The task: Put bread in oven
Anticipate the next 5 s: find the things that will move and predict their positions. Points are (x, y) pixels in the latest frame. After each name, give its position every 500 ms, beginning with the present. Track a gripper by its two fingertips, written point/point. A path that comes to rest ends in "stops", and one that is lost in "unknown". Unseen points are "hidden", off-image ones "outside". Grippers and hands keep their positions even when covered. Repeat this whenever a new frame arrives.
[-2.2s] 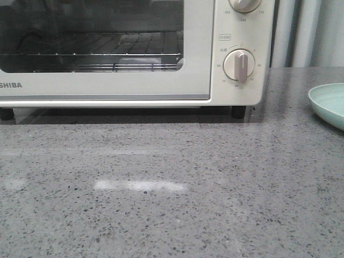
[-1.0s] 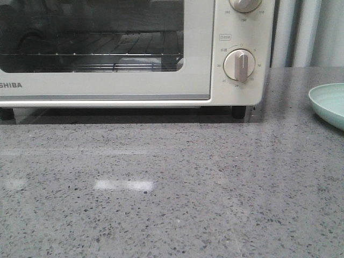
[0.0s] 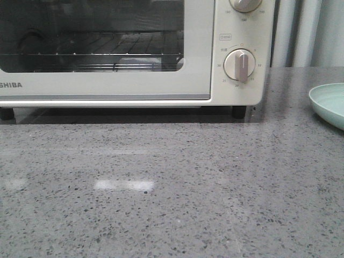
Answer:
oven door with glass window: (99, 47) (99, 47) (99, 47) (99, 47) (99, 47) (99, 48) (101, 50) (104, 102) (105, 137) stops

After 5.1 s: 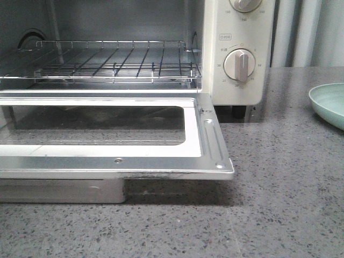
golden croissant bread: hidden hidden hidden hidden (268, 19) (186, 25) (142, 30) (113, 31) (125, 43) (129, 47) (129, 47)
black robot gripper: outside outside outside outside outside (200, 9)/(190, 5) (157, 22)/(147, 13) (130, 28)/(118, 18) (121, 32)/(125, 21) (115, 18)/(123, 10) (94, 7)/(99, 1)

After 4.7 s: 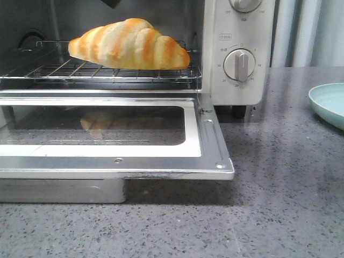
black robot gripper: (113, 8)/(119, 1) (82, 6)/(86, 1) outside outside outside outside outside outside outside outside outside

